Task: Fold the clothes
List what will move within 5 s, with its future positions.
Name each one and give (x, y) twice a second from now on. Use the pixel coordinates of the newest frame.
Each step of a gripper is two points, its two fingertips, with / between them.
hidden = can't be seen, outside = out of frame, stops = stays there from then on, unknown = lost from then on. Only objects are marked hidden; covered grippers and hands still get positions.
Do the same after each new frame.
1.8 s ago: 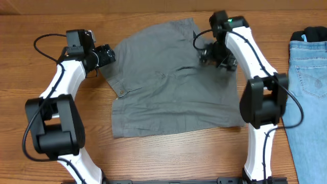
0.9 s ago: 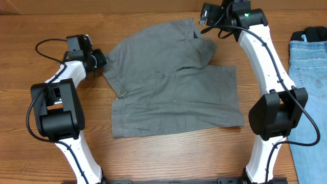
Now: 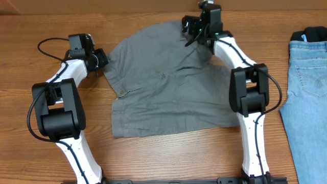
gray shorts: (172, 84) (172, 84) (172, 84) (172, 84) (172, 84) (173, 84) (173, 86) (175, 87) (179, 95) (182, 100) (183, 105)
robot's left gripper: (103, 59)/(103, 59) (103, 60)/(104, 60) (103, 60)/(104, 60) (103, 60)/(104, 60) (103, 60)/(104, 60) (104, 62)/(104, 62) (98, 56)/(98, 56) (96, 66)/(96, 66) (106, 87)/(106, 87) (113, 101)/(113, 101) (116, 117)/(116, 117)
robot's right gripper: (182, 22)/(201, 23) (179, 28)/(189, 27) (186, 25)/(199, 24) (185, 28)/(193, 28) (192, 27)/(192, 27) (201, 22)/(201, 22) (207, 23)/(207, 23) (224, 22)/(224, 22) (241, 44)/(241, 44) (252, 43)/(252, 43) (250, 82)/(250, 82)

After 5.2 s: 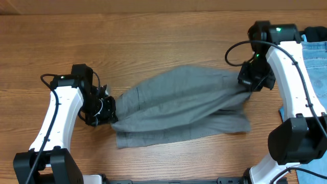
gray shorts: (183, 107) (183, 109) (183, 109) (183, 109) (183, 109) (183, 109) (172, 105) (157, 101) stops
robot's left gripper: (116, 121)/(116, 121) (107, 134)/(126, 125) (122, 115)/(122, 115) (129, 118)/(129, 118) (131, 120)/(131, 120) (132, 124)/(132, 124) (119, 109)/(119, 109) (98, 79)/(98, 79) (112, 80)/(112, 80) (137, 118)/(137, 118) (123, 130)/(123, 130)
robot's right gripper: (250, 91)/(250, 92) (241, 100)/(264, 106) (242, 93)/(248, 96) (227, 79)/(232, 81) (224, 80)/(229, 82) (216, 89)/(221, 91) (218, 94)/(220, 96) (218, 87)/(218, 87) (217, 73)/(235, 82) (204, 100)/(210, 103) (209, 123)/(209, 124)

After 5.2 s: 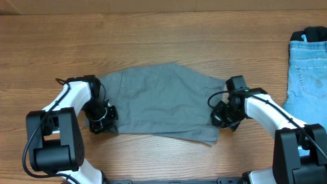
gray shorts: (158, 102) (158, 102) (158, 101) (153, 101) (142, 99) (131, 97) stops
robot's left gripper: (117, 133)/(117, 133) (109, 111)/(109, 111) (121, 89)/(121, 89) (116, 95)/(118, 94) (92, 95)/(93, 94) (60, 85)/(79, 72) (71, 91)/(71, 91) (100, 99)/(100, 99) (84, 106)/(84, 106) (85, 125)/(85, 125) (84, 128)/(84, 128)
robot's right gripper: (214, 124)/(214, 124) (228, 84)/(235, 90) (207, 84)/(209, 85) (212, 96)/(212, 96) (224, 85)/(224, 85) (223, 57)/(239, 66) (211, 66)/(211, 66) (189, 94)/(189, 94) (194, 85)/(195, 85) (195, 86)/(195, 86) (190, 92)/(190, 92)

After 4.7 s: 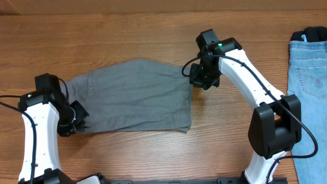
gray shorts: (129, 97) (129, 97) (129, 97) (129, 97) (129, 97) (129, 97) (129, 97) (129, 97) (129, 98) (133, 99) (147, 98)
robot's left gripper: (83, 125)/(83, 125) (82, 132)/(82, 132) (81, 138)/(81, 138) (78, 138)/(78, 138) (75, 127)/(75, 127) (75, 129)/(75, 129) (72, 131)/(72, 131) (72, 130)/(72, 130) (70, 128)/(70, 128) (69, 133)/(69, 133) (61, 125)/(63, 123)
robot's right gripper: (195, 86)/(195, 86) (183, 100)/(184, 100) (185, 113)/(186, 113) (188, 120)/(188, 120) (194, 120)/(194, 120) (207, 113)/(207, 113) (191, 107)/(191, 107) (179, 118)/(179, 118) (180, 123)/(180, 123) (186, 120)/(186, 120) (205, 106)/(205, 106)

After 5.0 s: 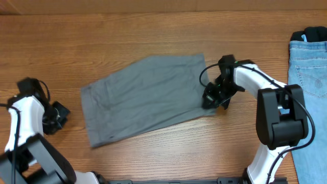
gray shorts: (147, 98) (152, 97) (152, 97) (152, 97) (149, 97) (138, 96) (115, 88) (122, 77) (143, 74) (156, 76) (160, 76)
robot's left gripper: (61, 125)/(63, 123) (57, 112)/(75, 94) (75, 114)/(90, 98) (90, 113)/(106, 100) (97, 118)/(107, 108) (96, 112)/(97, 112) (51, 89)/(52, 88) (94, 60)/(94, 60) (129, 64)/(129, 64) (150, 63)/(151, 63) (157, 68)/(157, 68)
robot's right gripper: (205, 106)/(205, 106) (204, 79)/(224, 89) (204, 80)/(225, 90) (204, 80)/(225, 90) (204, 80)/(225, 90) (204, 80)/(225, 90) (204, 77)/(224, 87) (203, 76)/(224, 86) (204, 75)/(223, 85) (194, 78)/(208, 86) (190, 83)/(193, 85)

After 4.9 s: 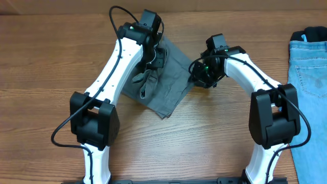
gray shorts: (158, 76) (165, 77) (168, 78) (170, 79) (170, 79) (170, 79) (170, 79) (176, 79) (182, 80) (185, 80) (185, 80)
robot's left gripper: (156, 66)/(156, 66) (166, 68)/(169, 69) (169, 71)/(182, 74) (169, 69)/(187, 74) (126, 45)/(149, 42) (92, 68)/(114, 57) (93, 68)/(116, 57) (93, 68)/(116, 57) (93, 67)/(116, 57) (112, 62)/(124, 58) (172, 78)/(172, 78)
robot's right gripper: (189, 81)/(194, 84) (191, 84)/(192, 84) (198, 90)/(198, 90) (219, 74)/(226, 76) (211, 60)/(224, 64) (169, 62)/(189, 61) (178, 72)/(184, 72) (204, 75)/(205, 75) (217, 89)/(228, 91) (209, 64)/(225, 68) (206, 63)/(206, 63)

